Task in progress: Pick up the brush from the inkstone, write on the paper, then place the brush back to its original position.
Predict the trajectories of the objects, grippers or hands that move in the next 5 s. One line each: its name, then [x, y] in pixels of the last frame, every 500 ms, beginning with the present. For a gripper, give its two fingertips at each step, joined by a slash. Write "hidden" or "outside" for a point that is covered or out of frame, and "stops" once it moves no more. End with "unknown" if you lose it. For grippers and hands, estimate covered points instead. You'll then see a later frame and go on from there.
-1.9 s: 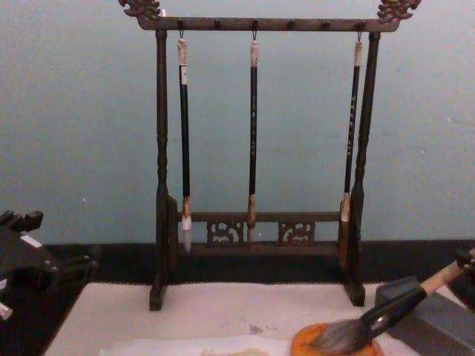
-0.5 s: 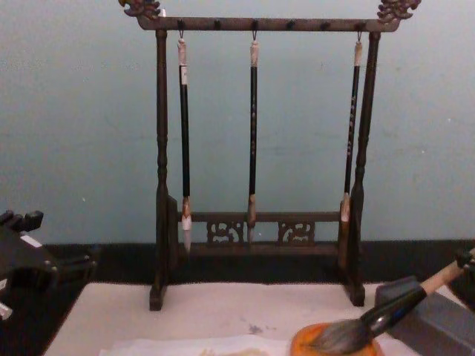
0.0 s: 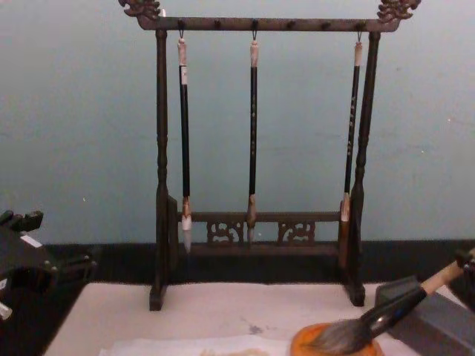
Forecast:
robot's right gripper: [460, 252]/outside [460, 252]/outside [460, 252]/outside [460, 252]/outside [461, 249]/outside [459, 244]/outside [462, 238]/outside [451, 233]/outside [444, 232]/outside [441, 237]/outside [436, 235]/[474, 278]

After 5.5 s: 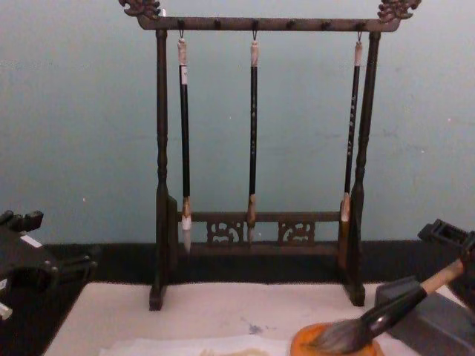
large calligraphy brush with wooden handle: [410, 297] [410, 297] [411, 297] [415, 301] [419, 296] [415, 276] [411, 245] [406, 213] [374, 206] [342, 200] [308, 197]
robot's right gripper: [430, 231]/[465, 273] [431, 234]/[464, 272] [439, 244]/[456, 264] [450, 254]/[451, 256] [450, 254]/[451, 256] [447, 228]/[448, 229] [439, 178]/[440, 180] [423, 128]/[425, 129] [389, 117]/[390, 117] [349, 105]/[350, 104] [289, 102]/[291, 101]

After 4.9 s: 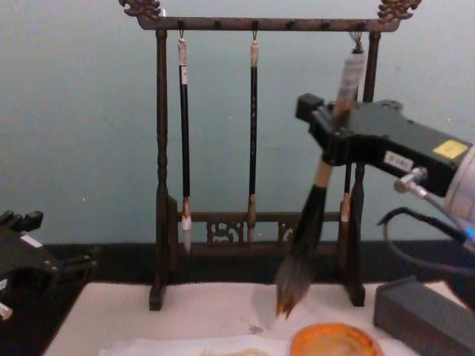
large calligraphy brush with wooden handle: [317, 194] [273, 208] [290, 231] [306, 246] [306, 260] [305, 271] [311, 278] [320, 286] [337, 294] [357, 297] [364, 234]
robot's right gripper: [302, 100]/[304, 99] [253, 110]/[255, 109] [265, 134]/[267, 133] [282, 147]/[284, 145] [277, 166]/[279, 164] [270, 180]/[272, 178] [274, 183]/[276, 181] [282, 190]/[284, 188] [293, 197]/[295, 195] [311, 199]/[313, 197] [331, 135]/[333, 133]

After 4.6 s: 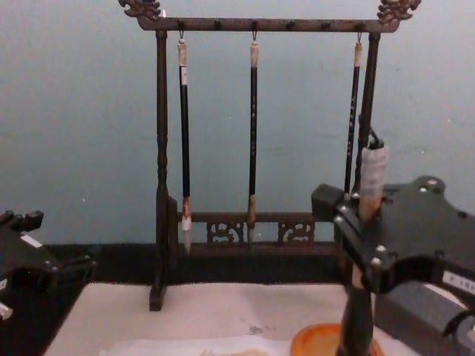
large calligraphy brush with wooden handle: [361, 296] [364, 219] [391, 205] [399, 232] [407, 258] [407, 274] [407, 283] [406, 285] [407, 288] [408, 291] [408, 292]
robot's right gripper: [316, 194]/[318, 192] [338, 122]/[340, 121] [400, 111]/[402, 111] [439, 162]/[440, 163] [443, 197]/[444, 198] [438, 217]/[439, 219] [437, 228]/[438, 229] [438, 231]/[439, 232] [439, 231]/[440, 232] [432, 224]/[443, 237] [423, 213]/[450, 247]

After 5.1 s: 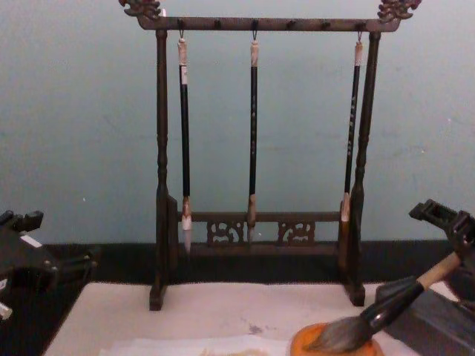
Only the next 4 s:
robot's right gripper: [422, 211]/[451, 248] [430, 217]/[463, 260] [464, 226]/outside outside [444, 256]/outside [440, 262]/outside stops

